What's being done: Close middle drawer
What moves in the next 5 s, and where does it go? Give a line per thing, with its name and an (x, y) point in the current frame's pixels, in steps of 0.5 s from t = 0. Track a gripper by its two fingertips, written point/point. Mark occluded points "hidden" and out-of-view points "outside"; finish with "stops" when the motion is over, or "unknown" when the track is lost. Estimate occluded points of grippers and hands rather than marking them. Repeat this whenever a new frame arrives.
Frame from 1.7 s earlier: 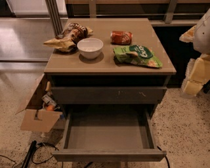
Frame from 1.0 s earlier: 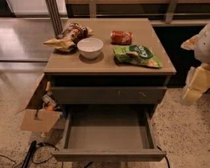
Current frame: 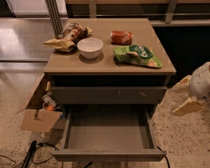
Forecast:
robot gripper with yellow fingers: (171, 90)/(172, 113) (174, 108)/(175, 117) (175, 114)/(176, 119) (169, 119)/(170, 123) (153, 133)/(154, 136) (148, 141)/(148, 144) (146, 145)/(146, 148) (142, 147)/(143, 151) (136, 153)/(137, 156) (134, 159)/(136, 162) (132, 165)/(134, 167)

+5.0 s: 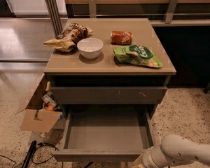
grey middle drawer: (109, 133) (109, 133) (109, 133) (109, 132) (109, 130) (109, 127) (109, 124) (109, 121) (109, 117) stops
robot gripper with yellow fingers: (132, 165)/(134, 167) (129, 165)/(131, 167) (128, 165)/(130, 167) (130, 162)/(130, 167) (134, 155)/(131, 167) (135, 148)/(129, 167) (128, 146)/(124, 161) (123, 145)/(121, 151) (120, 141)/(120, 143) (121, 139)/(119, 147) (122, 136)/(117, 150)

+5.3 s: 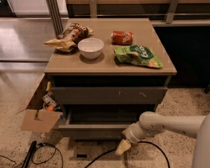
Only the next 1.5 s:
grey middle drawer: (109, 115) (108, 111) (108, 107) (108, 105)
robot gripper with yellow fingers: (122, 133)/(117, 154) (123, 126)/(117, 150) (124, 121)/(117, 145) (124, 117)/(117, 141)

